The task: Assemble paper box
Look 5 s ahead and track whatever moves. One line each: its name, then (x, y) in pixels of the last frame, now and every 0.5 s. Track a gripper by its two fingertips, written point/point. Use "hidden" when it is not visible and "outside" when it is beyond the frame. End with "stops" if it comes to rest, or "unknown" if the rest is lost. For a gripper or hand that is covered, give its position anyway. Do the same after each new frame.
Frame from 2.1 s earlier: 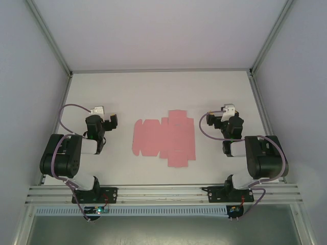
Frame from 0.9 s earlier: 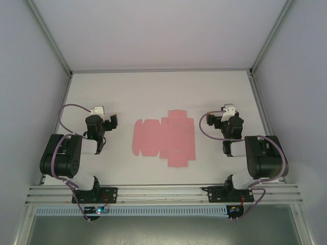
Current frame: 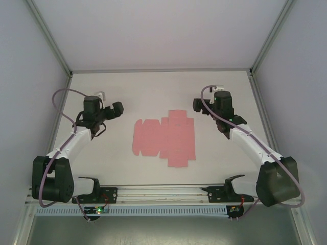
pink paper box: (166, 138) (165, 138) (165, 138) (164, 137) (165, 135) (166, 134) (166, 133) (165, 122) (164, 108) (163, 102) (166, 99)
robot's left gripper: (104, 108)/(120, 103) (128, 122)/(142, 118) (130, 131)/(144, 126) (134, 138)/(147, 132) (141, 133)/(151, 126) (143, 127)/(150, 123) (146, 126)/(147, 126) (147, 111)/(147, 111) (140, 112)/(140, 112) (139, 109)/(140, 109) (135, 106)/(136, 106)
robot's right gripper: (197, 99)/(214, 100) (184, 121)/(192, 122) (181, 126)/(188, 127) (181, 125)/(187, 126) (182, 123)/(188, 125) (180, 124)/(186, 125) (182, 125)/(188, 127) (194, 113)/(206, 114) (193, 117)/(202, 111) (190, 110)/(194, 106) (192, 103)/(192, 102)

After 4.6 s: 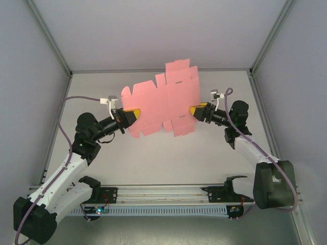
pink paper box: (162, 101) (167, 99) (172, 97) (170, 114) (169, 131) (167, 142) (166, 142) (165, 143) stops
robot's left gripper: (139, 108)/(139, 109) (135, 106)/(135, 106) (109, 110)/(125, 105) (98, 111)/(117, 104) (96, 112)/(114, 105) (103, 115)/(120, 109) (118, 111)/(134, 107) (135, 108)/(148, 113) (147, 112)/(153, 119) (151, 118)/(155, 123) (151, 119)/(151, 119)
robot's right gripper: (190, 108)/(193, 105) (191, 103)/(191, 103) (191, 105)/(191, 105) (184, 120)/(184, 120) (183, 120)/(183, 120) (177, 119)/(177, 118) (175, 117)/(175, 117) (177, 119)/(177, 119) stops

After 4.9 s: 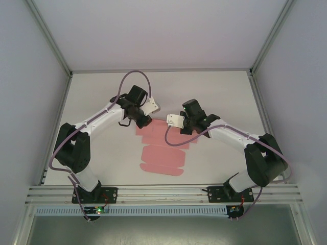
pink paper box: (165, 145) (161, 138) (157, 131) (158, 129) (157, 128) (159, 129) (162, 130) (163, 131) (164, 131) (162, 132) (160, 133)
robot's left gripper: (150, 120)/(150, 120) (156, 110)/(156, 110) (156, 108)/(160, 108) (121, 113)/(138, 111) (135, 114)/(142, 114) (143, 115)/(144, 115) (150, 117)/(150, 118) (155, 119)/(156, 119) (156, 120)/(157, 121) (153, 117)/(161, 118) (122, 108)/(139, 105)
robot's right gripper: (178, 122)/(178, 121) (178, 115)/(178, 115) (176, 115)/(176, 115) (178, 115)/(178, 114) (177, 114)/(177, 114) (178, 114)/(179, 114) (179, 116)/(180, 116) (180, 117)/(181, 117) (182, 117)/(182, 116) (178, 117)/(179, 116) (177, 117)/(177, 117)

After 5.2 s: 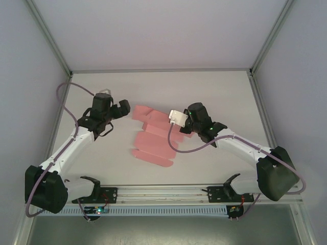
pink paper box: (159, 135) (163, 137) (163, 137) (163, 137) (163, 134) (163, 132) (163, 132) (163, 132) (166, 133) stops
robot's left gripper: (109, 108)/(126, 102) (105, 114)/(120, 105) (106, 114)/(121, 105) (107, 116)/(122, 108) (110, 117)/(125, 109) (120, 118)/(133, 111) (117, 110)/(130, 102) (133, 111)/(138, 108) (142, 115)/(146, 114) (149, 118)/(153, 118) (146, 119)/(152, 120)
robot's right gripper: (177, 117)/(177, 116) (174, 117)/(174, 116) (174, 114)/(174, 114) (172, 123)/(172, 122) (175, 114)/(175, 114) stops

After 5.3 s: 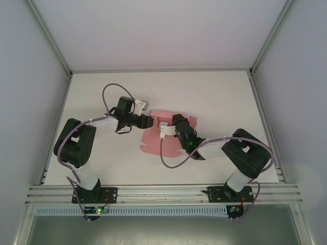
pink paper box: (166, 133) (166, 132) (166, 132) (167, 131) (167, 130) (166, 131) (165, 132) (161, 126) (159, 125) (159, 127) (160, 129)
robot's left gripper: (150, 119)/(155, 120) (152, 116)/(157, 118) (154, 113)/(157, 113) (154, 112)/(157, 112) (154, 113)/(155, 113) (151, 114)/(152, 114) (151, 114)/(152, 114) (144, 112)/(145, 112) (142, 110)/(143, 110) (143, 111)/(145, 112) (146, 112)/(147, 112)
robot's right gripper: (174, 115)/(174, 115) (175, 116)/(175, 116) (175, 115)/(175, 115) (175, 116)/(175, 116) (174, 117)/(174, 116) (172, 118)/(172, 118) (172, 118)/(172, 118) (172, 119)/(175, 110) (183, 107)/(200, 93) (181, 107)/(196, 94) (175, 113)/(187, 101)

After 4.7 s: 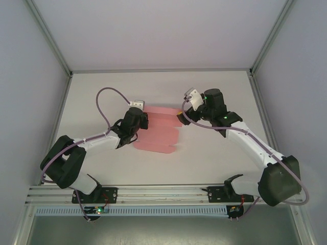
pink paper box: (159, 128) (160, 129) (165, 122) (166, 119) (166, 118) (167, 118) (168, 118) (167, 118) (167, 120) (168, 122) (167, 123)
robot's left gripper: (144, 112)/(145, 112) (147, 113)/(148, 113) (149, 113)/(150, 113) (148, 109)/(150, 109) (148, 107)/(149, 107) (149, 108)/(150, 107) (150, 110)/(151, 110) (148, 113)/(150, 112) (150, 111)/(151, 111) stops
robot's right gripper: (179, 112)/(192, 99) (173, 113)/(184, 101) (171, 104)/(186, 94) (176, 103)/(192, 96) (181, 114)/(195, 113) (183, 106)/(186, 106) (176, 108)/(178, 107) (169, 110)/(172, 109) (177, 105)/(191, 99) (207, 96)/(224, 95) (191, 105)/(200, 102)

